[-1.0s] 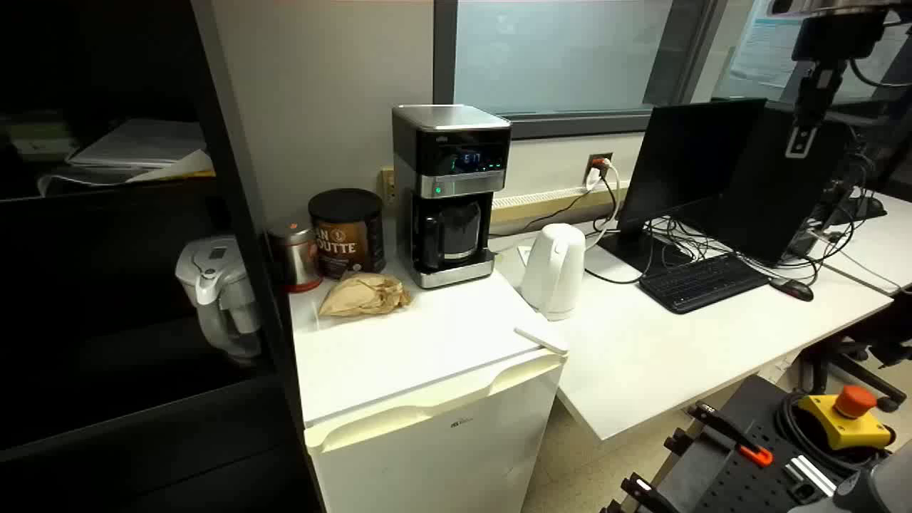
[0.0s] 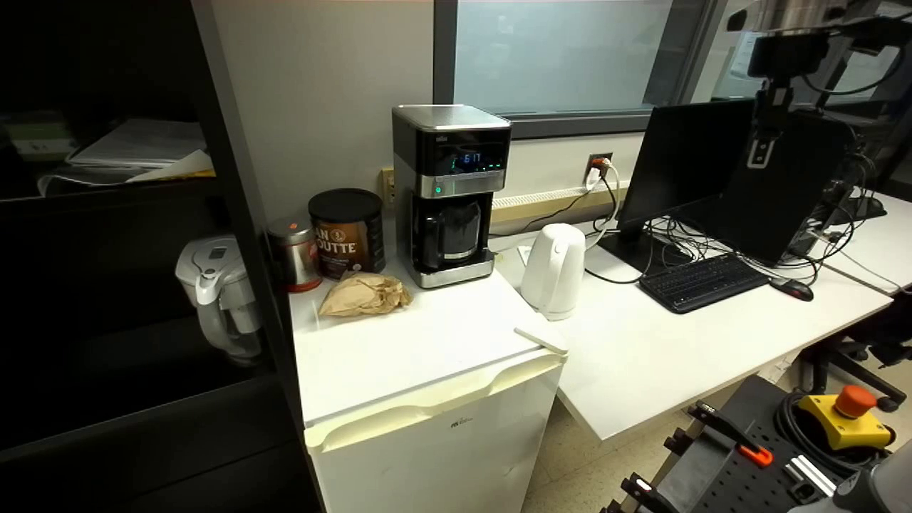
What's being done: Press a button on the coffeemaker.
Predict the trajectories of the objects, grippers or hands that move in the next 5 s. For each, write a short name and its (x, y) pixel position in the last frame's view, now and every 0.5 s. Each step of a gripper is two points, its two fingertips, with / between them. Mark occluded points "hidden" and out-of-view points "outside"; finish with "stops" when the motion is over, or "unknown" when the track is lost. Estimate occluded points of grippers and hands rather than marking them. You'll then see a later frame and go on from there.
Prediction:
gripper: (758, 150)/(758, 166) (699, 158)/(706, 179) (649, 168)/(658, 180) (596, 181)/(597, 181) (555, 185)/(556, 186) (543, 196)/(543, 196) (537, 189)/(538, 190) (529, 183)/(529, 184) (521, 180)/(522, 181) (509, 185)/(510, 185) (503, 180)/(504, 181)

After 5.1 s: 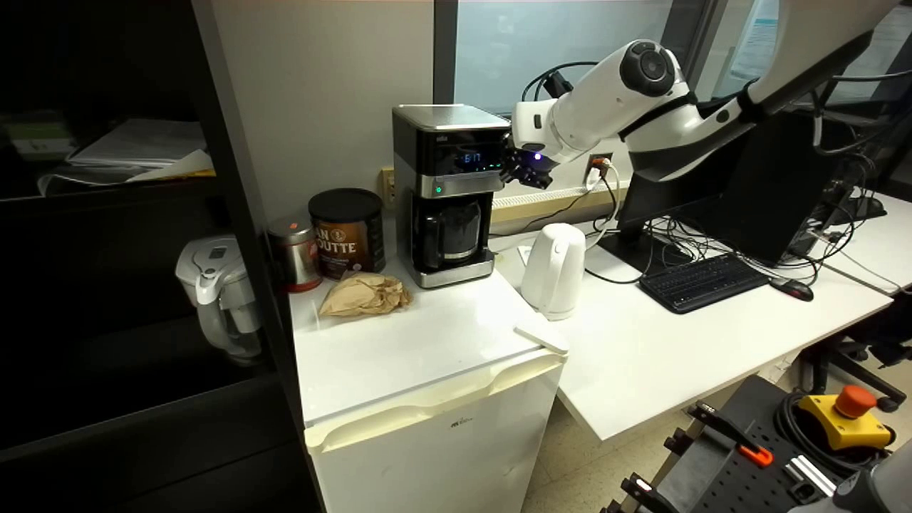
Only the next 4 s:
gripper: (502, 178)/(503, 179) (500, 177)/(501, 178) (497, 176)/(498, 177) (496, 177)/(497, 177) (498, 180)/(498, 180) (505, 183)/(505, 183) (516, 190)/(516, 191) (534, 215)/(534, 216) (550, 226)/(551, 227)

